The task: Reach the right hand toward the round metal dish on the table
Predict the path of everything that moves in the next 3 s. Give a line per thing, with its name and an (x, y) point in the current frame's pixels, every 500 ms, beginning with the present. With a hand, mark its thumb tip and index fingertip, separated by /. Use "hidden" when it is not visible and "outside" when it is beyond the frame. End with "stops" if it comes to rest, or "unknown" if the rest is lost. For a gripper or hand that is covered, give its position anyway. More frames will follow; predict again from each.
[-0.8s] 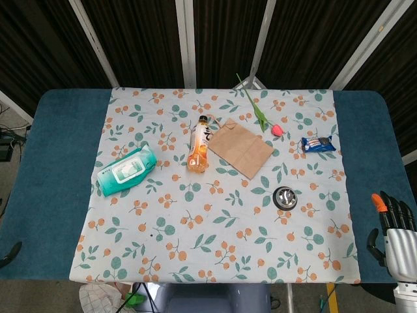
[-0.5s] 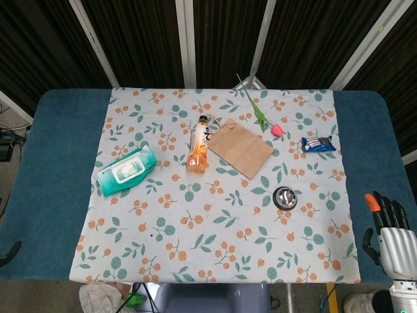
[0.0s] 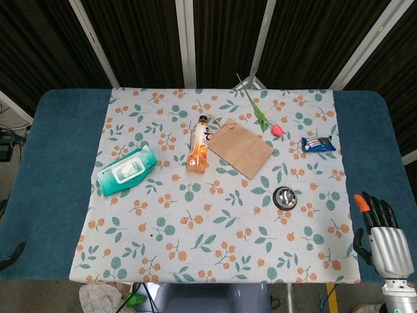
right robot hand: (360, 230)/(357, 196) (328, 216)/(323, 185) (300, 200)/(293, 170) (285, 197)/(278, 171) (271, 195)/(263, 171) (267, 193)/(259, 171) (289, 190)/(281, 162)

